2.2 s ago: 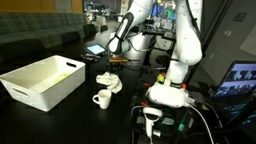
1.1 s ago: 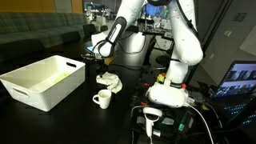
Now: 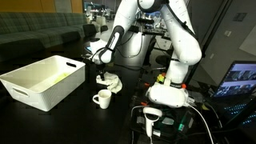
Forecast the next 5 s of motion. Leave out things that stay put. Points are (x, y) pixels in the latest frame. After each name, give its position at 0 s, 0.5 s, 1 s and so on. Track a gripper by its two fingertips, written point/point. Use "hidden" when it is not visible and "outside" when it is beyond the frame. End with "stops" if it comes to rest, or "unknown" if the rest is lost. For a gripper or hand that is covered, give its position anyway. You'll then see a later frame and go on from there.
white cloth: (110, 82) (110, 82) (110, 81) (107, 75) (103, 69) (99, 64) (89, 56) (79, 45) (70, 38) (64, 45) (66, 54)
green-capped marker: hidden hidden hidden hidden hidden (114, 77) (117, 78) stops
gripper: (103, 74)/(103, 80) (102, 77)/(103, 82) (103, 77)/(103, 78) (101, 67)/(101, 68) (100, 55)/(99, 56) (97, 46)/(96, 47) (88, 36)/(86, 37) (79, 20)/(77, 20) (68, 13)/(66, 13) (60, 23)/(58, 23) (63, 35)/(60, 35)

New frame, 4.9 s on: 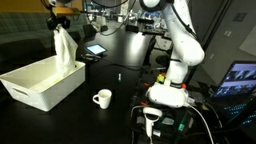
white cloth: (65, 52) (64, 65) (62, 73) stops
gripper: (62, 34)/(60, 34) (66, 36)/(58, 38) (81, 42)/(72, 46) (100, 57)/(92, 61) (116, 70)/(108, 73) (124, 76)/(117, 77) (124, 76)/(116, 77) (124, 78)/(115, 78) (124, 78)/(114, 78) stops

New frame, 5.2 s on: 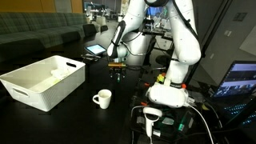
green-capped marker: (118, 78) (118, 78) (118, 78) (118, 78) (119, 77) (117, 76) (112, 75) (109, 75) (109, 75) (109, 75) (111, 77)
gripper: (123, 80)/(114, 79) (122, 80)/(114, 79) (122, 80)/(115, 79) (119, 79)/(117, 79) (120, 78)/(119, 78) (118, 76)/(116, 77) (112, 75)/(110, 75) (111, 76)/(109, 77) (112, 75)/(111, 76) (110, 74)/(110, 75) (112, 78)/(113, 78)

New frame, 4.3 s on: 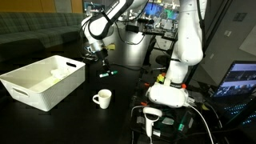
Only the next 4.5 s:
green-capped marker: (108, 74) (111, 77) (113, 79) (111, 82) (108, 84) (107, 87) (106, 90) (106, 97) stops
gripper: (111, 74)/(111, 75) (111, 77)/(111, 77) (116, 78)/(117, 78) (114, 80)/(114, 80) (110, 82)/(111, 82) (109, 85)/(109, 85) (109, 86)/(109, 87) (104, 81)/(105, 86) (100, 69)/(100, 76) (105, 59)/(103, 66)

